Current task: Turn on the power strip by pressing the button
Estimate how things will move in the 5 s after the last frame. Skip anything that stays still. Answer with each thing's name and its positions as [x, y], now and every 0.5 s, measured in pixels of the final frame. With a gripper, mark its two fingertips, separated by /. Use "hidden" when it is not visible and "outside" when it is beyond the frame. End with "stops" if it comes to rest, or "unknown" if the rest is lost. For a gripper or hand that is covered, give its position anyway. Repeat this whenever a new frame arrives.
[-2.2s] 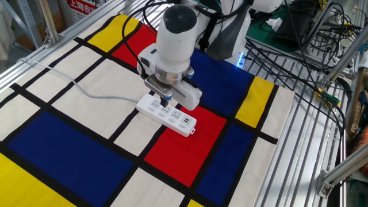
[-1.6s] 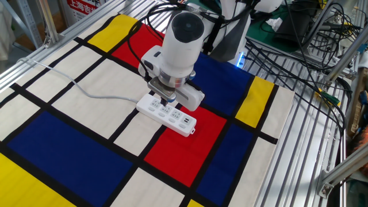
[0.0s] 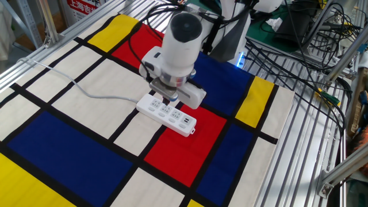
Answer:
gripper: [165, 104]/[165, 104] [163, 97]/[163, 97] [153, 94]/[153, 94] [154, 101]/[154, 101] [152, 104]/[152, 104] [150, 106]/[150, 106] [150, 105]/[150, 105] [151, 104]/[151, 104] [151, 107]/[151, 107] [150, 110]/[150, 110] [148, 111]/[148, 111]

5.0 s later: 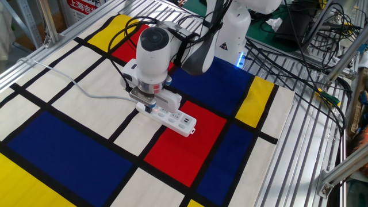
gripper: [148, 111]/[148, 111] [146, 112]/[146, 112] [147, 111]/[147, 111] [151, 104]/[151, 104] [151, 104]/[151, 104] [152, 106]/[152, 106] [150, 108]/[150, 108] [150, 108]/[150, 108] [156, 103]/[156, 103] [159, 100]/[159, 100] [156, 98]/[156, 98]

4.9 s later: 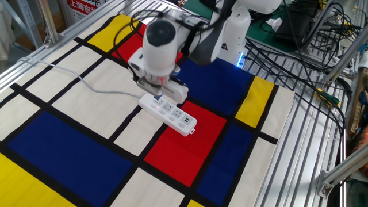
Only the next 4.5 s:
gripper: [157, 99]/[157, 99] [155, 96]/[155, 96] [152, 93]/[152, 93] [147, 92]/[147, 92] [146, 92]/[146, 92] [148, 95]/[148, 95] [155, 91]/[155, 91] [154, 86]/[154, 86] stops

